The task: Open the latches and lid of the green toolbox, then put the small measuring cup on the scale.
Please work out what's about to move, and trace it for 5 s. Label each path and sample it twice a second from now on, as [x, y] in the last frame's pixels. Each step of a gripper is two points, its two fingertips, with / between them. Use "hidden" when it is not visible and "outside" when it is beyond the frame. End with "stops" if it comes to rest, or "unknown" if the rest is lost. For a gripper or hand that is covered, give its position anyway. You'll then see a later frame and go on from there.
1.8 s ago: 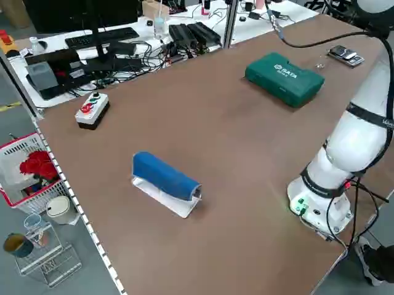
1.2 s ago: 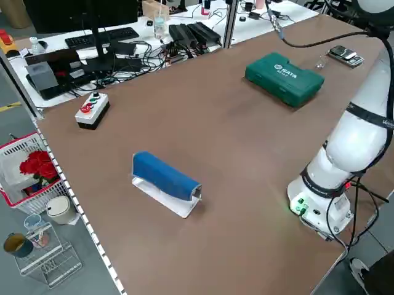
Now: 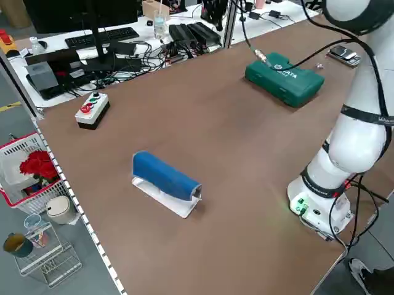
black robot gripper: [218, 29]/[222, 30] [228, 42]/[235, 43] [239, 55]/[248, 56] [253, 64]/[263, 65] [273, 65]/[280, 66] [293, 67]/[298, 68] [300, 68]/[304, 69] [298, 68]/[303, 70] [297, 68]/[302, 70] [297, 67]/[302, 68] [297, 63]/[301, 65]

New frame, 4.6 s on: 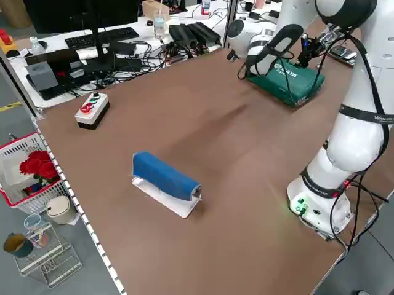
black robot gripper: [297, 66]/[302, 68] [297, 63]/[301, 65] [296, 59]/[301, 61] [295, 55]/[300, 57] [295, 53]/[300, 55] [294, 50]/[299, 52] [294, 47]/[299, 49] [294, 45]/[299, 47] [294, 42]/[299, 44] stops

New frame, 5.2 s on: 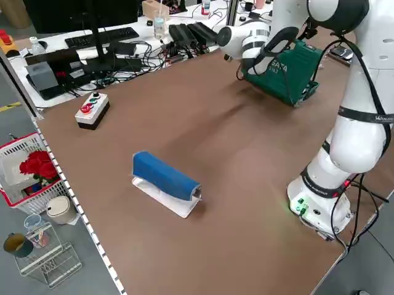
green toolbox: [283, 73] [282, 73] [281, 74] [280, 76] [279, 78] [278, 79] [278, 80] [277, 81] stops
black robot gripper: [294, 41]/[299, 42] [291, 43]/[295, 45] [287, 45]/[292, 47] [280, 50]/[285, 52] [273, 54]/[278, 56] [266, 58]/[271, 60] [259, 62]/[264, 64] [253, 66]/[258, 68] [249, 69]/[254, 71] [245, 73]/[250, 75] [241, 78]/[246, 80]

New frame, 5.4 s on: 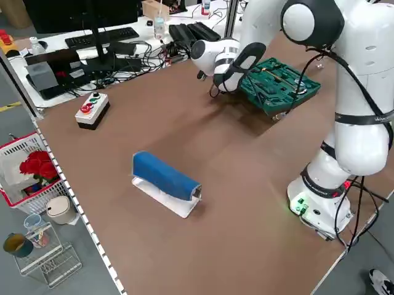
green toolbox: [275, 86] [273, 87] [271, 88] [270, 90] stops
small clear measuring cup: [321, 63] [321, 63] [321, 63] [321, 63] [321, 63] [321, 63] [321, 63] [324, 59] [334, 49] [343, 39] [344, 41]
black robot gripper: [236, 82]/[241, 84] [234, 86]/[239, 88] [232, 89]/[237, 90] [230, 90]/[235, 92] [227, 91]/[232, 93] [219, 81]/[224, 83] [206, 64]/[212, 66] [221, 51]/[227, 52] [276, 42]/[282, 44] [332, 34]/[337, 35] [343, 36]/[348, 38]

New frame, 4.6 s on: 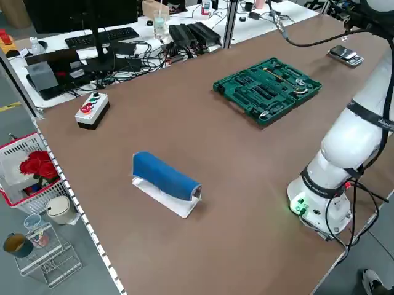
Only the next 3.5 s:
small clear measuring cup: [345, 37] [344, 42] [344, 48] stops
black robot gripper: [344, 32]/[348, 34] [343, 37]/[348, 39] [343, 43]/[347, 45] [343, 44]/[347, 46] [343, 45]/[348, 47] outside outside outside

